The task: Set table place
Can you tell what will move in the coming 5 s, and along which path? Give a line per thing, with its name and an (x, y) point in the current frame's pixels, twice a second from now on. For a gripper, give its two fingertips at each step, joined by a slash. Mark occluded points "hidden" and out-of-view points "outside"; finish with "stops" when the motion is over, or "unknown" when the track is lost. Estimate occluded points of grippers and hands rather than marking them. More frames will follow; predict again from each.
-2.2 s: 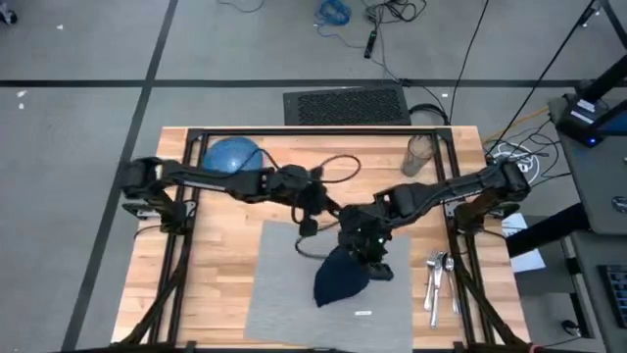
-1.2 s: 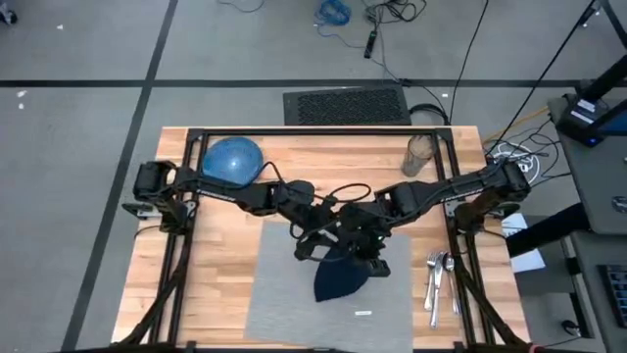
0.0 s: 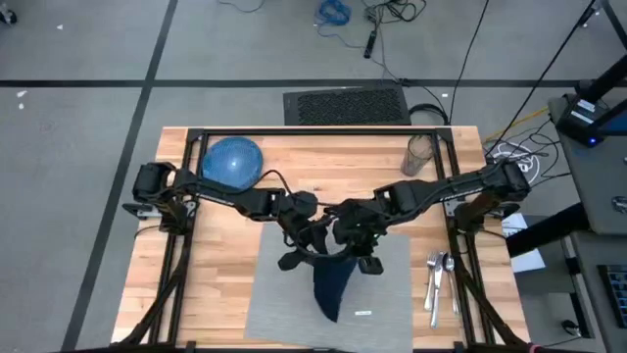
dark blue cloth napkin: (333, 273) (329, 269) (324, 265) (321, 258) (324, 242) (334, 218) (343, 194) (345, 188) stops
left gripper: (324, 251)/(320, 253) (311, 248)/(308, 250) (299, 245)/(295, 247) (288, 238)/(283, 241) (284, 227)/(277, 232) (285, 220)/(277, 225) (286, 213)/(276, 218) (290, 210)/(280, 215) (290, 208)/(281, 213) (289, 212)/(280, 217) (288, 219)/(279, 224)
right gripper: (346, 248)/(350, 251) (345, 246)/(349, 249) (344, 244)/(347, 246) (343, 236)/(347, 238) (344, 216)/(348, 218) (346, 195)/(350, 196) (348, 174)/(352, 175) (348, 166)/(354, 168) (342, 159)/(353, 162) (334, 165)/(347, 169) (331, 179)/(340, 181)

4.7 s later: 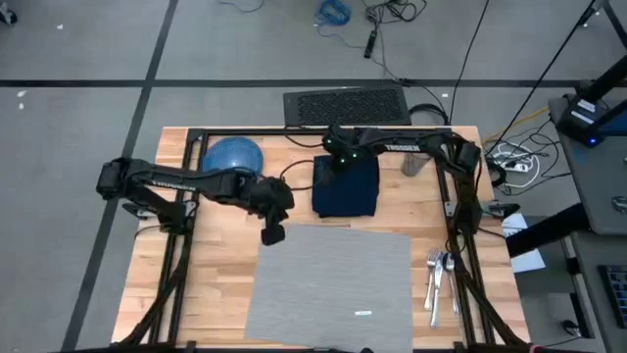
dark blue cloth napkin: (346, 185) (347, 188) (370, 198) (370, 198) (370, 198) (360, 203) (358, 204) (358, 204) (358, 204) (353, 206) (352, 207)
left gripper: (289, 215)/(279, 220) (288, 223)/(278, 227) (285, 222)/(275, 226) (281, 223)/(271, 226) (280, 224)/(270, 227) (283, 223)/(273, 227) (285, 222)/(275, 226) (288, 221)/(278, 226) (288, 221)/(278, 226) (293, 220)/(283, 225) (317, 209)/(309, 217)
right gripper: (330, 172)/(344, 176) (331, 183)/(337, 185) (347, 199)/(354, 201) (348, 179)/(359, 180) (344, 181)/(352, 183) (333, 196)/(340, 198) (339, 187)/(348, 190) (350, 171)/(363, 175) (349, 170)/(362, 173) (337, 182)/(346, 185) (345, 179)/(354, 187)

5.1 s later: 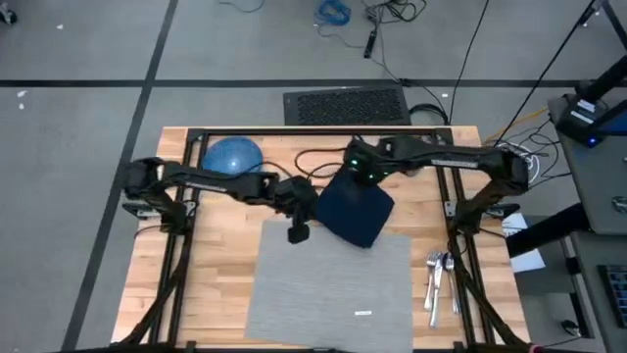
dark blue cloth napkin: (352, 207) (352, 207) (352, 207) (332, 202) (320, 199) (319, 198) (318, 197) (318, 197) (318, 197) (321, 198) (325, 199)
left gripper: (322, 207)/(315, 216) (326, 200)/(318, 211) (324, 202)/(319, 207) (307, 196)/(302, 201) (295, 191)/(289, 196) (292, 185)/(283, 192) (288, 178)/(276, 188) (290, 179)/(278, 189) (291, 180)/(280, 190) (296, 182)/(290, 187) (296, 182)/(292, 185)
right gripper: (348, 177)/(357, 187) (375, 201)/(382, 210) (374, 203)/(381, 212) (372, 199)/(379, 209) stops

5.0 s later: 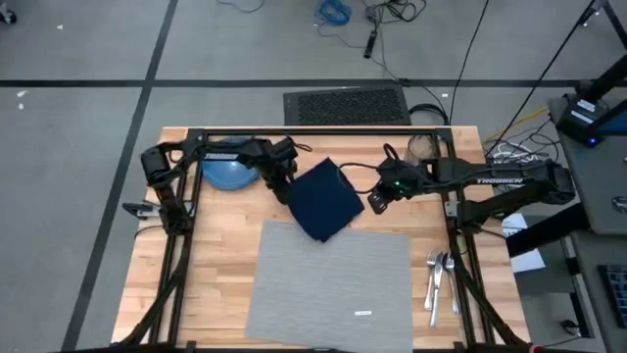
dark blue cloth napkin: (325, 199) (324, 195) (321, 198) (312, 197) (311, 194) (309, 190) (306, 188) (304, 187) (307, 187) stops
left gripper: (296, 182)/(292, 185) (300, 177)/(296, 180) (302, 184)/(298, 187) (290, 186)/(286, 189) (289, 185)/(285, 188) (288, 184)/(284, 187) stops
right gripper: (371, 195)/(378, 205) (370, 195)/(377, 205) (366, 193)/(373, 203) (344, 193)/(351, 203) (339, 187)/(345, 197) (333, 180)/(339, 191) (329, 175)/(333, 184) (326, 172)/(330, 178) (332, 171)/(335, 176) (337, 170)/(341, 175) (338, 169)/(342, 174)

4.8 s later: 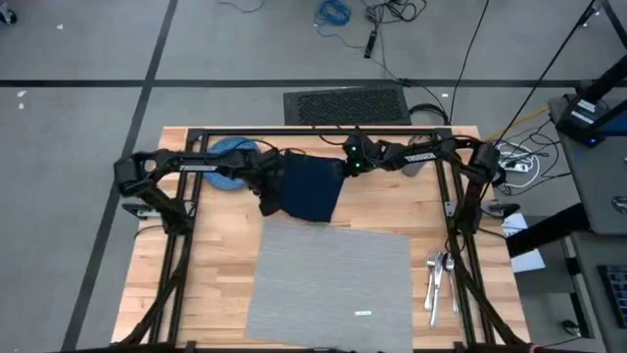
left gripper: (284, 183)/(280, 186) (282, 184)/(278, 187) (279, 184)/(275, 187) (279, 185)/(275, 188) (276, 184)/(272, 187) (279, 186)/(275, 189) (281, 187)/(275, 190) (277, 183)/(271, 188) (273, 183)/(265, 189) (281, 191)/(272, 199) (285, 198)/(276, 207)
right gripper: (340, 169)/(344, 174) (335, 169)/(340, 175) (330, 170)/(336, 176) (328, 174)/(336, 178) (339, 183)/(345, 187) (335, 188)/(341, 192) (333, 191)/(339, 195) (334, 189)/(340, 193) (337, 179)/(345, 184) (340, 173)/(350, 179) (339, 180)/(348, 186)

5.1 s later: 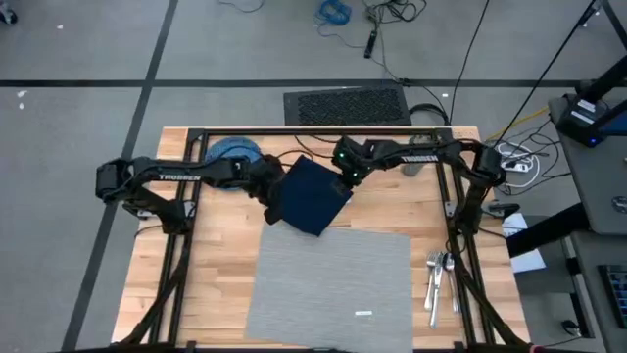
dark blue cloth napkin: (309, 195) (309, 195) (309, 195) (309, 195) (309, 195) (309, 195) (309, 194) (305, 190) (292, 184) stops
left gripper: (285, 199)/(276, 208) (299, 213)/(291, 222) (312, 226)/(305, 236) (316, 229)/(311, 237) (315, 225)/(311, 231) (312, 215)/(308, 218) (302, 184)/(298, 187) (279, 172)/(275, 174) (247, 160)/(244, 162) (238, 168)/(234, 170) (236, 174)/(232, 176)
right gripper: (338, 181)/(348, 188) (355, 192)/(364, 200) (372, 203)/(380, 211) (379, 207)/(386, 216) (380, 207)/(387, 216) (380, 206)/(387, 215) (379, 203)/(386, 212) (378, 200)/(385, 209) (377, 197)/(384, 206) (366, 189)/(373, 198) (343, 177)/(351, 185)

